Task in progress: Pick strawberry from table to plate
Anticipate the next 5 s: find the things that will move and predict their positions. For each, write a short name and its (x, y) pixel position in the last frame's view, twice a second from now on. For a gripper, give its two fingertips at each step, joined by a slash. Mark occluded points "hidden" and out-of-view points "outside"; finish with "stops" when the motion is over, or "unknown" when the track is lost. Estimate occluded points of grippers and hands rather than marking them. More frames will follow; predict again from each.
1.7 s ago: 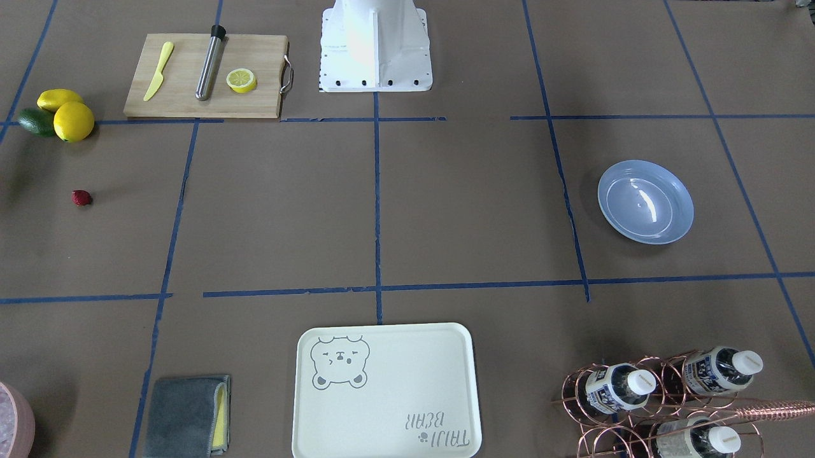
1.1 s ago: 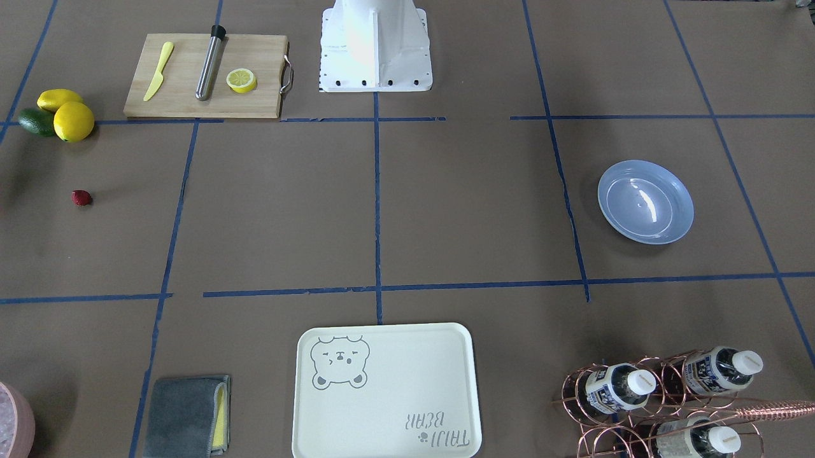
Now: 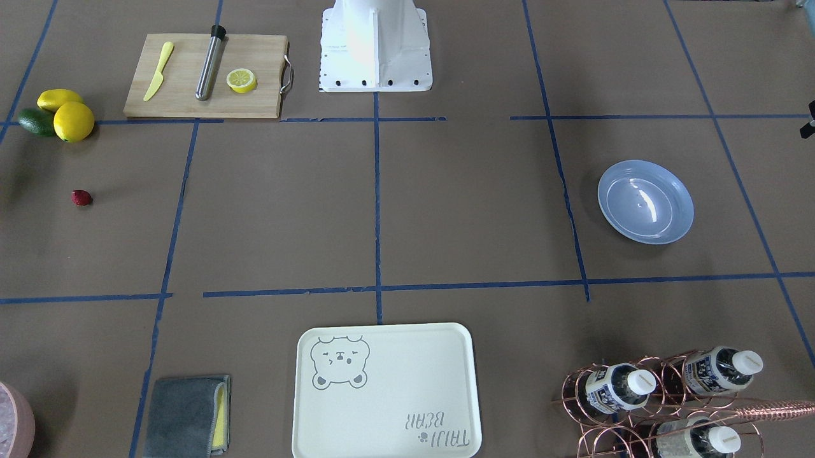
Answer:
blue plate: (646, 202) (646, 202) (646, 202) (646, 202) (646, 202) (646, 202) (626, 201) (591, 198) (556, 195) (479, 191) (402, 188)
robot's left gripper: outside/(791, 139) (779, 185)/(737, 169) (733, 209)/(692, 197) (710, 220)/(673, 209) (699, 220)/(670, 212) (690, 219)/(668, 212) (678, 216)/(671, 214) (652, 203)/(650, 202) (601, 198)/(599, 197) (472, 186)/(470, 185) (424, 188)/(422, 188)

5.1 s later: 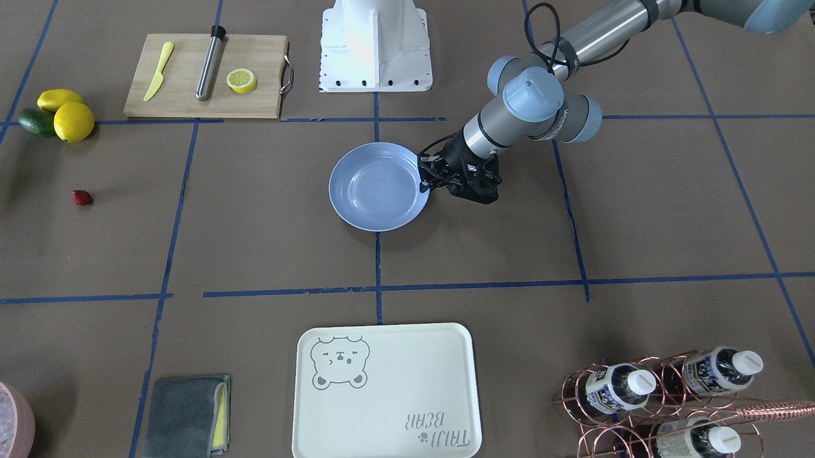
robot's left gripper: (423, 190)/(421, 189) (423, 193)/(420, 193) (421, 195)/(419, 194) (420, 196)/(418, 195) (418, 195)/(416, 194) (419, 197)/(416, 196) (423, 198)/(410, 194) (434, 195)/(407, 186) (456, 177)/(426, 168) (470, 170)/(439, 160) (471, 169)/(439, 159)
robot's right gripper: outside outside outside outside outside outside outside outside (14, 188)/outside (81, 191)/(36, 197) (97, 193)/(52, 197)

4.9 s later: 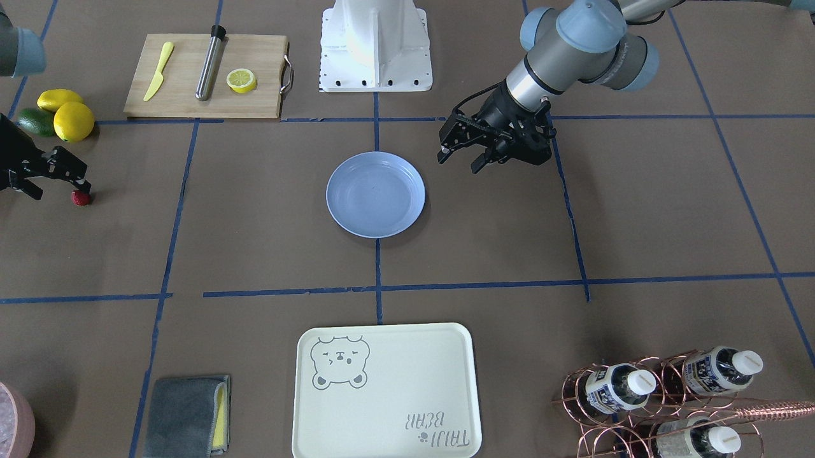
red strawberry: (81, 197) (81, 197) (81, 197) (88, 196) (104, 192) (195, 190) (285, 188) (363, 186) (367, 188) stops
robot's left gripper: (470, 169)/(439, 159) (471, 170)/(439, 160) (472, 170)/(439, 160) (472, 171)/(439, 161) (475, 168)/(442, 157) (516, 179)/(481, 167) (575, 187)/(538, 173) (620, 184)/(578, 168) (628, 184)/(586, 169) stops
robot's right gripper: (94, 192)/(48, 197) (102, 194)/(59, 198) (94, 198)/(77, 200) (96, 198)/(80, 201) (120, 195)/(104, 198) (226, 193)/(212, 195) (335, 181)/(321, 180) (377, 194)/(363, 191) (382, 198)/(368, 196) stops

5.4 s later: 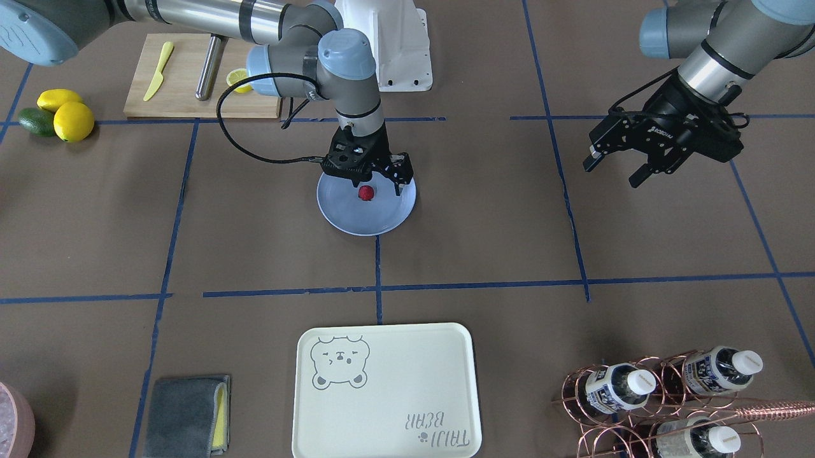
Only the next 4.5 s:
robot's left gripper: (629, 184)/(586, 169) (637, 184)/(594, 169) (712, 183)/(665, 166) (813, 185)/(759, 165) outside outside outside outside outside outside
robot's right gripper: (398, 195)/(358, 187) (378, 183)/(336, 177) (257, 182)/(210, 180) (73, 184)/(16, 190) outside outside stops

